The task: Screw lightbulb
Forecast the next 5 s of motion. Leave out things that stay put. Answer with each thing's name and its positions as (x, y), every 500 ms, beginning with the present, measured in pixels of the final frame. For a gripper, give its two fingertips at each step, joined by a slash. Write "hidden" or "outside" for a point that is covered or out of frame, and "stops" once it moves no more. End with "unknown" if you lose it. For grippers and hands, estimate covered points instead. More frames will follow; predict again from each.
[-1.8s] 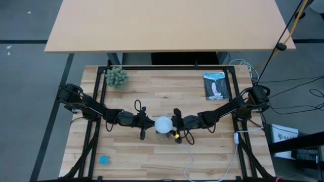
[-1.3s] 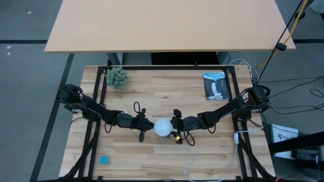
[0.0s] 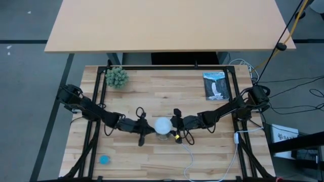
robot's left gripper: (157, 132)/(157, 132) (161, 133)/(161, 133) (161, 133)/(161, 133) (161, 133)/(161, 133) (161, 133)/(161, 133) (161, 133)/(161, 133) (161, 133)/(161, 133) (160, 129)/(160, 129) (160, 134)/(160, 134) (162, 132)/(162, 132) (161, 127)/(161, 127)
robot's right gripper: (164, 131)/(164, 124) (164, 131)/(164, 124) (164, 132)/(164, 125) (165, 132)/(165, 125) (169, 130)/(169, 123) (165, 123)/(166, 123) (167, 129)/(167, 129) (169, 136)/(169, 136) (169, 128)/(169, 128) (167, 129)/(167, 129) (170, 137)/(170, 137)

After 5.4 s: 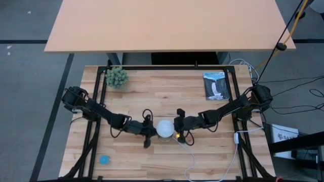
white light bulb: (165, 129) (165, 130) (165, 130) (165, 128) (165, 127) (165, 125) (168, 121) (171, 117) stops
round lamp socket with white cord: (165, 134) (165, 134) (165, 134) (164, 133) (164, 132) (164, 131) (167, 127) (170, 123) stops
robot's left gripper: (162, 133)/(162, 133) (161, 125)/(161, 125) (156, 128)/(156, 128) (154, 133)/(154, 133) (153, 135)/(153, 135) (153, 136)/(153, 136) (153, 136)/(153, 136) (153, 135)/(153, 135) (154, 133)/(154, 133) (156, 129)/(156, 129) (161, 120)/(161, 120)
robot's right gripper: (168, 128)/(168, 128) (171, 139)/(171, 139) (181, 140)/(181, 140) (187, 142)/(187, 142) (172, 144)/(172, 144) (170, 135)/(170, 135) (176, 133)/(176, 133) (191, 140)/(191, 140) (189, 137)/(189, 137) (181, 134)/(181, 134) (169, 141)/(169, 141)

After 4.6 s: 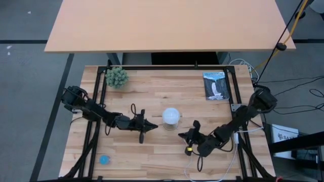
robot's left gripper: (158, 127)/(158, 127) (161, 117)/(161, 117) (161, 112)/(161, 112) (165, 110)/(165, 110) (166, 114)/(166, 114) (168, 109)/(168, 109) (170, 114)/(170, 114) (169, 118)/(169, 118) (163, 123)/(163, 123) (170, 113)/(170, 113) (168, 126)/(168, 126)
robot's right gripper: (179, 134)/(179, 134) (168, 138)/(168, 138) (175, 133)/(175, 133) (175, 129)/(175, 129) (172, 128)/(172, 128) (172, 125)/(172, 125) (171, 123)/(171, 123) (173, 121)/(173, 121) (178, 122)/(178, 122) (173, 123)/(173, 123) (177, 118)/(177, 118)

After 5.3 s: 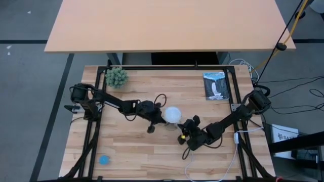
white light bulb: (173, 115) (173, 115) (173, 115) (173, 115) (173, 119) (173, 133) (170, 137) (165, 137) (159, 135) (153, 132) (152, 132)
robot's left gripper: (166, 124)/(166, 124) (171, 115)/(171, 115) (168, 125)/(168, 125) (167, 116)/(167, 116) (169, 119)/(169, 119) (166, 131)/(166, 131) (166, 124)/(166, 124) (164, 122)/(164, 122) (166, 115)/(166, 115) (167, 111)/(167, 111) (142, 111)/(142, 111)
robot's right gripper: (178, 124)/(178, 124) (173, 123)/(173, 123) (178, 118)/(178, 118) (175, 124)/(175, 124) (174, 120)/(174, 120) (181, 119)/(181, 119) (187, 119)/(187, 119) (189, 128)/(189, 128) stops

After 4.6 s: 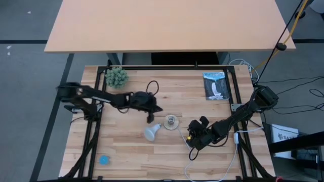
white light bulb: (152, 132) (151, 132) (153, 134) (160, 136) (162, 136) (161, 136) (159, 136) (157, 136) (159, 136) stops
robot's left gripper: (163, 110)/(163, 110) (138, 115)/(138, 115) (133, 119)/(133, 119) stops
robot's right gripper: (188, 129)/(188, 129) (188, 128)/(188, 128) (186, 127)/(186, 127) (187, 118)/(187, 118) (192, 115)/(192, 115) (198, 115)/(198, 115) (203, 108)/(203, 108) stops

